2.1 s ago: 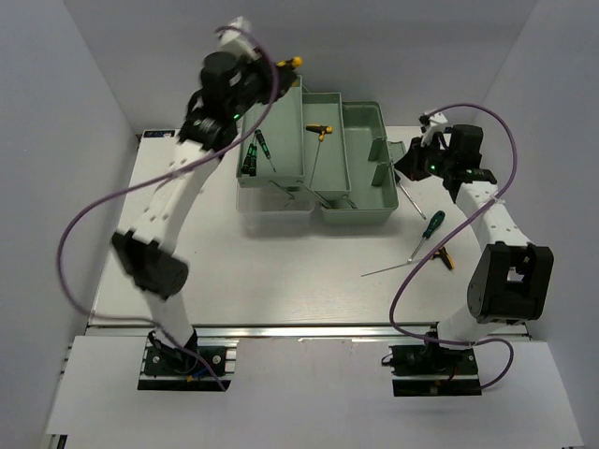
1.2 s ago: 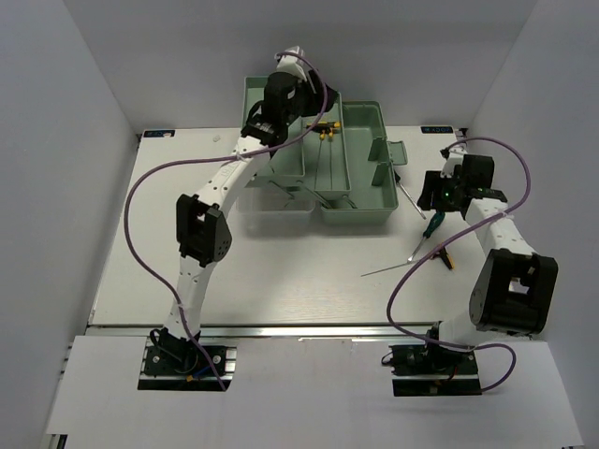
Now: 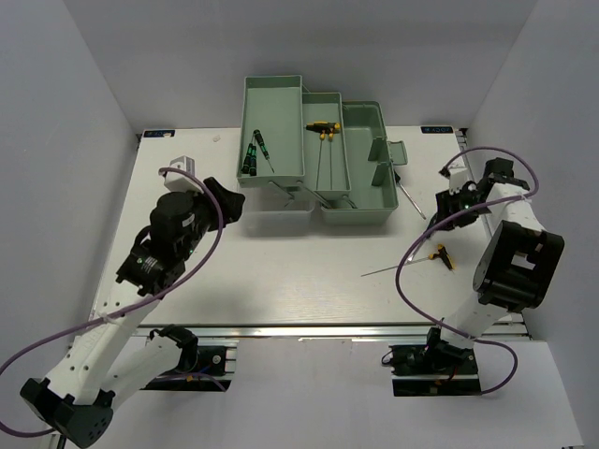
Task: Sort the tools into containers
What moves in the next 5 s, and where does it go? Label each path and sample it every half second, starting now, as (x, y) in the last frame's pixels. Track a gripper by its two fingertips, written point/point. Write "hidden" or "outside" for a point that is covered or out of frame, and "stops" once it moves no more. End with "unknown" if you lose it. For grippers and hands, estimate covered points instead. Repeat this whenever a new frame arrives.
long yellow T-handle hex key: (421, 261) (421, 261) (421, 261) (422, 263) (417, 255) (386, 199) (332, 137) (331, 150) (330, 158) stops
robot's left gripper: (224, 200)/(242, 195) (218, 207)/(238, 201) (217, 214)/(236, 207) (217, 215)/(236, 208) (217, 216)/(236, 209) (218, 212)/(237, 205) (214, 211)/(233, 204) (212, 210)/(230, 202) (224, 202)/(232, 200) (229, 206)/(237, 203) (230, 207)/(238, 204)
robot's right gripper: (435, 228)/(445, 224) (443, 258)/(443, 239) (429, 265)/(426, 248) (431, 264)/(429, 257) (426, 272)/(425, 269) (378, 194)/(378, 191) (332, 131)/(334, 132) (323, 151)/(340, 154) (420, 139)/(421, 138) (415, 197)/(428, 194) (399, 194)/(411, 189)

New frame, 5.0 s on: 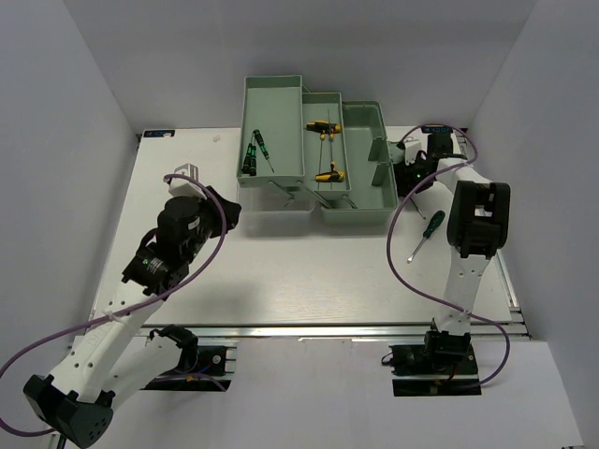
large green screwdriver: (406, 192) (415, 191) (422, 174) (424, 149) (370, 146) (366, 178) stops
large green flathead screwdriver: (428, 234) (432, 234) (436, 235) (439, 236) (440, 237) (440, 237) (440, 237) (440, 234) (434, 219) (405, 205) (375, 190)
robot's left gripper: (230, 207)/(238, 205) (229, 210)/(238, 207) (229, 209)/(238, 206) (231, 208)/(239, 205) (233, 207)/(242, 204) (229, 208)/(239, 205) (230, 212)/(241, 208) (230, 213)/(241, 209) (228, 214)/(239, 210) (230, 216)/(243, 212) (216, 217)/(228, 212)
robot's right gripper: (399, 194)/(410, 189) (410, 196)/(410, 196) (433, 198)/(433, 198) (433, 158)/(433, 158) (369, 152)/(371, 153) (399, 157)/(405, 151) (449, 241)/(463, 222) (445, 247)/(452, 235) (447, 212)/(451, 208) (370, 167)/(375, 165) (353, 157)/(370, 149)

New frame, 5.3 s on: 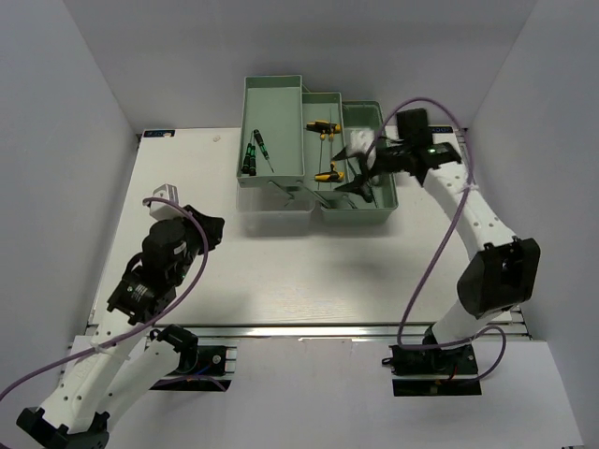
green toolbox with clear lid: (317, 155) (317, 155) (317, 155) (320, 154) (322, 153) (322, 157) (323, 158) (331, 155) (338, 157) (345, 161) (345, 161)
yellow T-handle hex key: (329, 146) (329, 146) (329, 146) (334, 146) (356, 146) (356, 151) (357, 150) (367, 147) hidden hidden hidden
long yellow T-handle hex key: (330, 158) (330, 158) (330, 158) (335, 156) (360, 158) (361, 166) (364, 165) (372, 165) hidden hidden hidden
robot's left gripper: (218, 220)/(221, 218) (207, 226)/(212, 223) (200, 235)/(205, 232) (221, 254)/(227, 249) (235, 256)/(238, 252) (257, 192)/(258, 189) (267, 185)/(268, 183) (270, 167)/(270, 165) (293, 136)/(294, 134) (323, 150)/(324, 147) (284, 133)/(288, 128)
robot's right gripper: (333, 188)/(331, 162) (263, 252)/(256, 232) (254, 217)/(252, 200) (258, 212)/(258, 211) (274, 199)/(275, 197) (274, 209)/(274, 207) (292, 217)/(298, 190) (438, 136)/(438, 136) (400, 197)/(400, 197) (382, 194)/(382, 194) (415, 188)/(415, 188)

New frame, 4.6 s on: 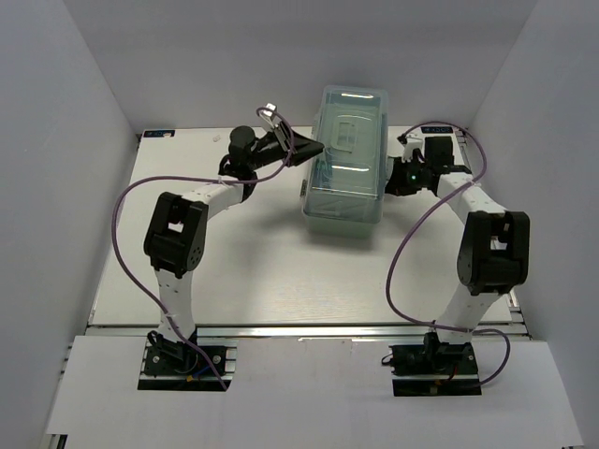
robot's left gripper: (322, 148)/(322, 145) (276, 136)/(282, 131) (289, 161)/(296, 156) (303, 160)/(310, 155) (305, 158)/(312, 153) stops
robot's right gripper: (386, 190)/(386, 190) (412, 190)/(412, 190) (386, 178)/(386, 178) (387, 167)/(387, 167) (388, 167)/(389, 167) (387, 168)/(387, 168) (388, 164)/(388, 164) (388, 165)/(388, 165) (388, 168)/(388, 168) (388, 168)/(388, 168) (389, 162)/(395, 161)

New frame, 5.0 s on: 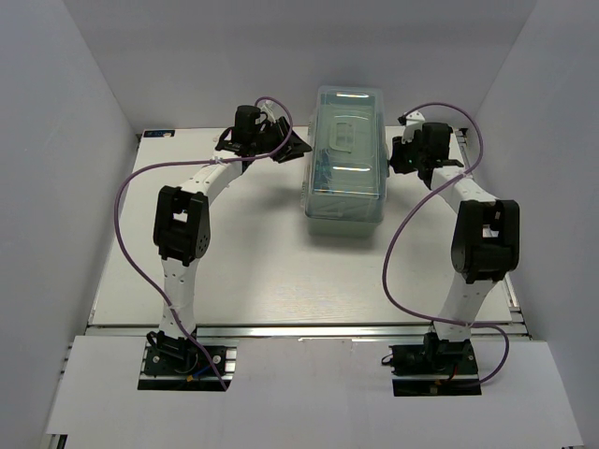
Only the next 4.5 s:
green toolbox with clear lid: (345, 161) (346, 161) (346, 161) (348, 161) (346, 161) (346, 161) (347, 161) (349, 162) (381, 160) (381, 160)
robot's left gripper: (305, 154)/(312, 149) (305, 155)/(312, 150) (305, 157)/(311, 153) (307, 156)/(313, 152) (308, 155)/(314, 151) (303, 157)/(311, 151) (292, 144)/(301, 138) (304, 178)/(309, 176) (359, 196)/(364, 196) (315, 191)/(331, 190)
robot's right gripper: (389, 162)/(395, 160) (389, 161)/(396, 159) (387, 162)/(394, 161) (384, 180)/(385, 180) (381, 177)/(381, 177) (386, 175)/(409, 170) (408, 154)/(434, 146) (417, 144)/(447, 136) (417, 147)/(447, 139) (413, 160)/(442, 154)

